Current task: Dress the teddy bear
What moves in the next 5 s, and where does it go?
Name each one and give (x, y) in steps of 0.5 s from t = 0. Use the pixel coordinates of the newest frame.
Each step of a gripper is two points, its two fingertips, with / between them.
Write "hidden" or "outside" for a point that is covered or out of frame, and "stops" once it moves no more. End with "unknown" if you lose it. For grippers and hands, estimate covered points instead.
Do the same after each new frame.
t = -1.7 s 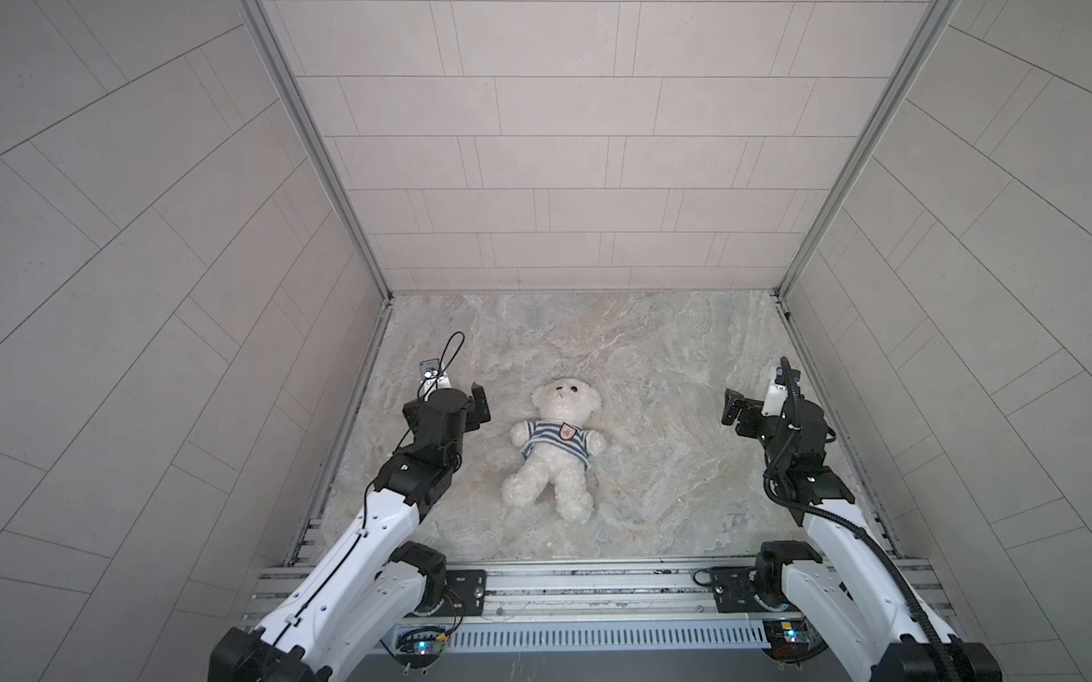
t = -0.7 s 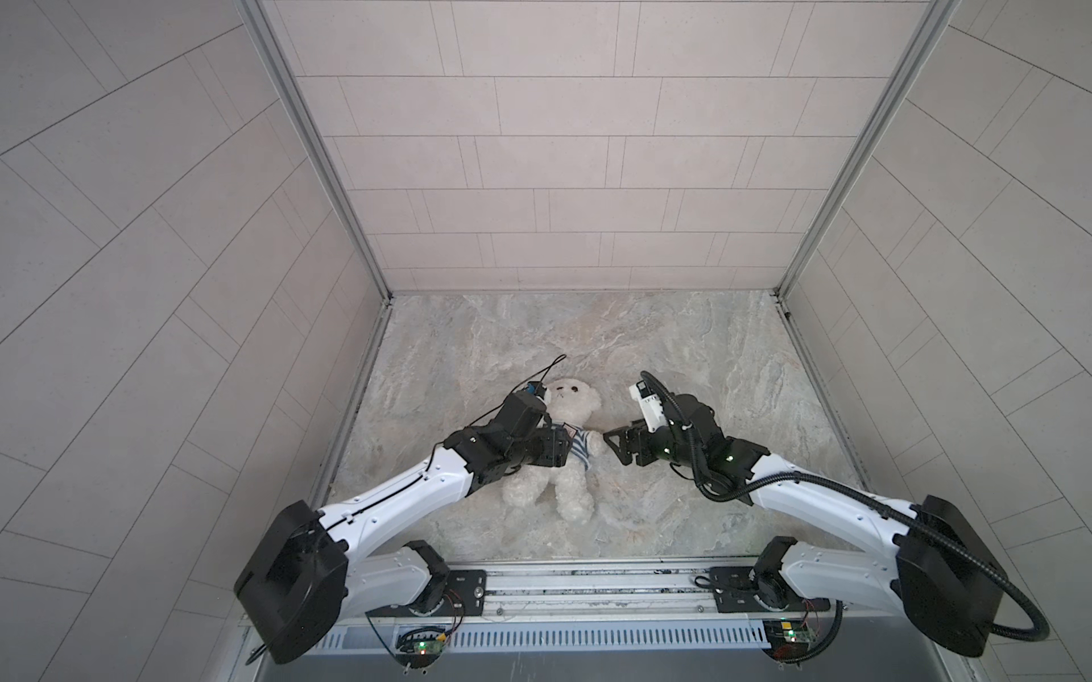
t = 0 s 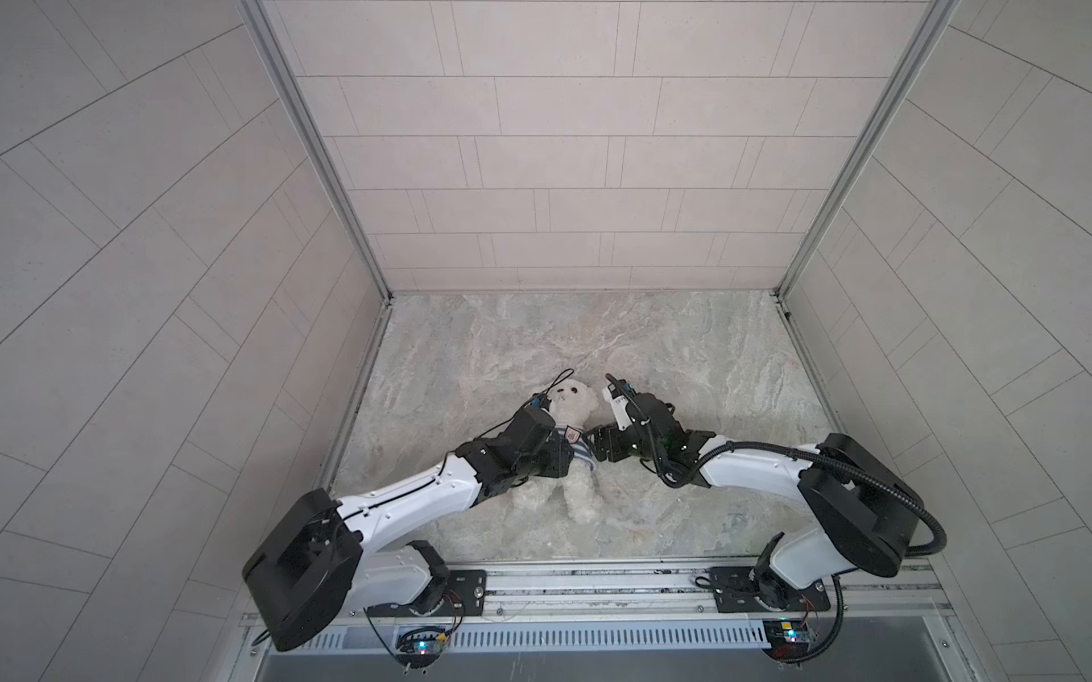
left gripper: (565, 447)/(570, 454) (566, 447)/(571, 454) (563, 444)/(568, 450) (551, 431)/(554, 438) (550, 433)/(553, 440) (550, 447)/(554, 454) (546, 447)/(549, 454) (559, 435)/(562, 442) (557, 448)/(561, 455) (558, 454)/(561, 460) (546, 432)/(551, 440)
right gripper: (582, 438)/(590, 433) (591, 432)/(600, 426) (596, 428)/(605, 422) (585, 434)/(592, 429) (580, 442)/(585, 436) (588, 455)/(591, 448) (590, 454)/(595, 447) (576, 444)/(581, 439) (582, 460)/(587, 453) (585, 464)/(590, 457) (589, 449)/(596, 442)

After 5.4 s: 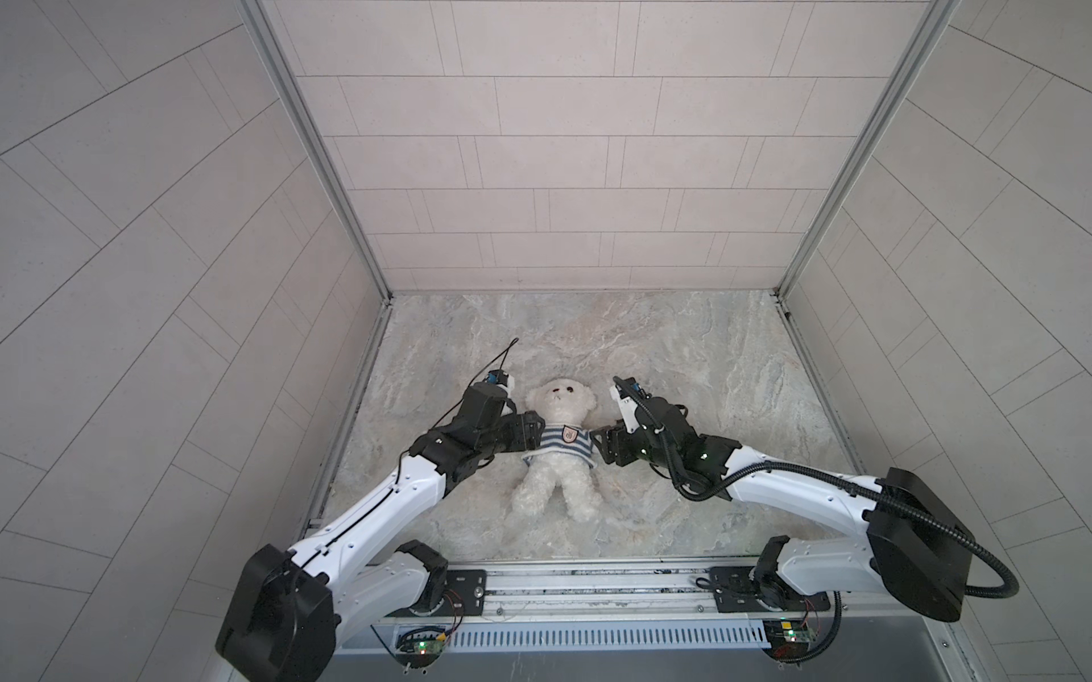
white teddy bear: (560, 448) (560, 448) (560, 448) (561, 448) (568, 447) (575, 448) (582, 450) stops
blue and white striped sweater: (561, 442) (560, 442) (560, 442) (563, 441) (569, 440) (575, 441) stops
left gripper: (536, 414)/(543, 425) (526, 407)/(534, 417) (526, 416)/(534, 427) (530, 422)/(537, 432) (534, 425)/(540, 435) (528, 418)/(536, 427) (521, 410)/(532, 419) (467, 409)/(505, 404) (398, 411)/(471, 388) stops
right gripper: (592, 436)/(601, 430) (588, 437)/(596, 430) (584, 442)/(592, 435) (587, 441)/(595, 434) (598, 436)/(607, 430) (621, 427)/(632, 423) (643, 418)/(657, 417) (684, 406)/(699, 407) (728, 396)/(742, 398) stops

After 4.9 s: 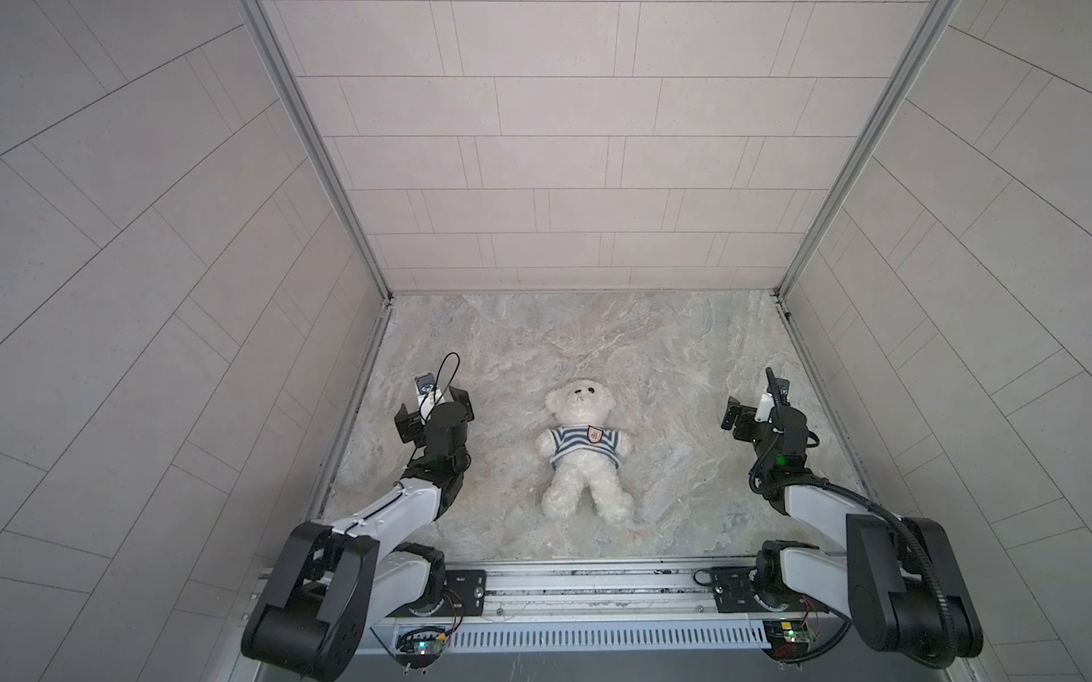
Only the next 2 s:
left gripper: (399, 411)/(466, 390) (403, 401)/(465, 382) (409, 393)/(468, 377) stops
right gripper: (729, 401)/(742, 402) (724, 392)/(739, 395) (717, 387)/(734, 392) (705, 385)/(725, 390) (700, 380)/(718, 385)

